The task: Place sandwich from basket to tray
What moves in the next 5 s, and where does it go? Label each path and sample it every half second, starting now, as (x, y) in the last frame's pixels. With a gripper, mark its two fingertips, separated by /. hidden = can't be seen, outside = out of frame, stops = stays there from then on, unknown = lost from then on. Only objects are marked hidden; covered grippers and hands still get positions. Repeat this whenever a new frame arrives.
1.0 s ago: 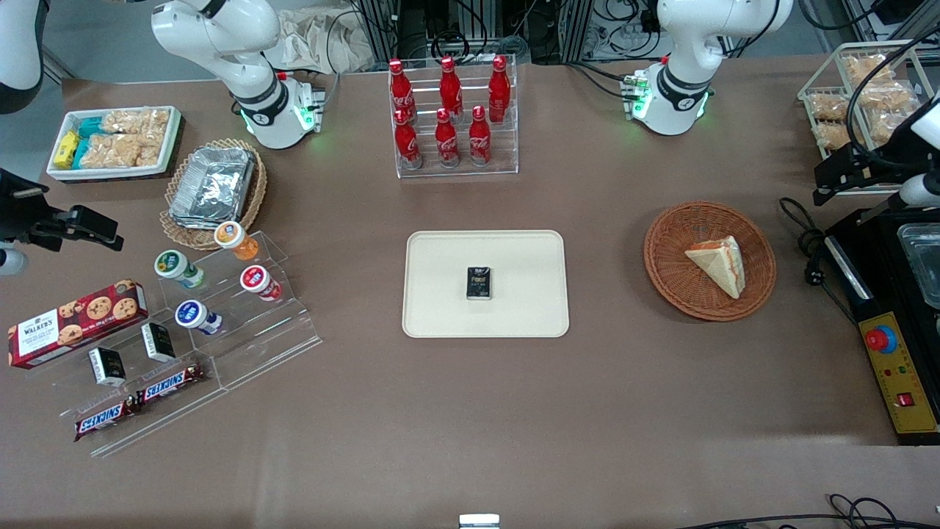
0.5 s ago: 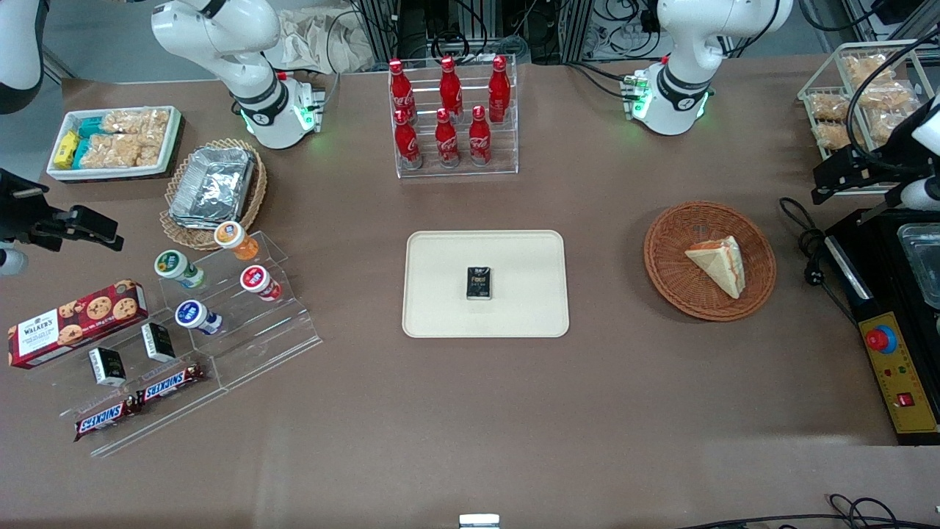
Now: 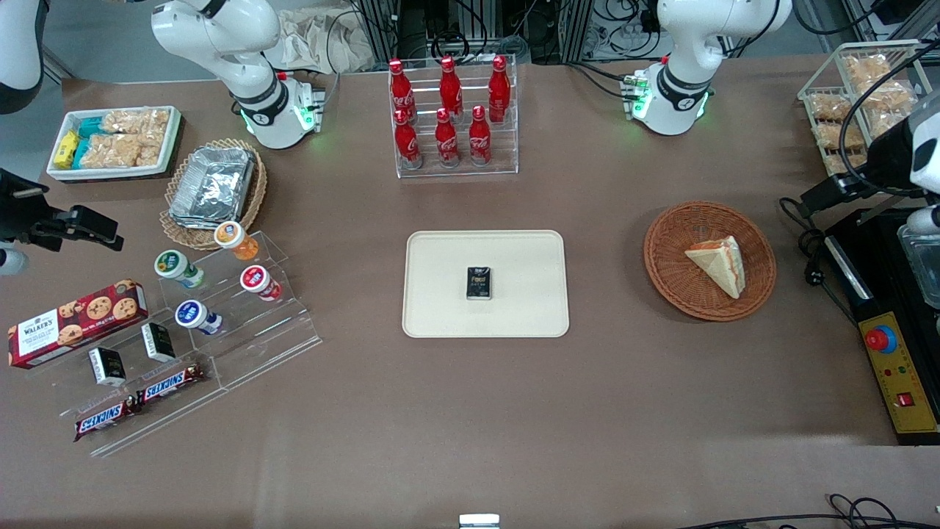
triangular sandwich: (720, 264) (720, 264) (720, 264) (720, 264) (720, 264) (720, 264) (727, 262) (754, 243) (742, 219) (664, 224) (585, 257)
gripper: (803, 214)/(855, 196) (765, 221)/(799, 196) (755, 240)/(780, 212) (731, 264)/(752, 235) (719, 267)/(738, 240) (717, 265)/(729, 249) (721, 264)/(728, 255) (754, 241)/(762, 233) (755, 202)/(769, 197) (648, 200)/(663, 199) (577, 233)/(589, 234)

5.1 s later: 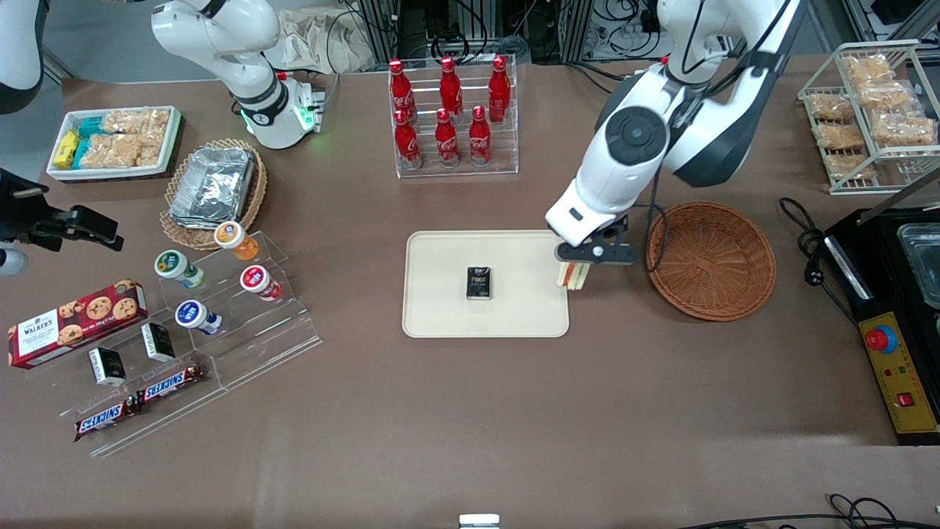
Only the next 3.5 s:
triangular sandwich: (574, 262) (554, 285) (546, 288) stops
gripper: (572, 238)/(584, 238) (548, 268)/(559, 268) (543, 277)/(553, 276) (536, 278)/(557, 278) (527, 283)/(567, 282) (575, 277)/(624, 265) (713, 225)/(771, 211) (790, 188)/(855, 189)

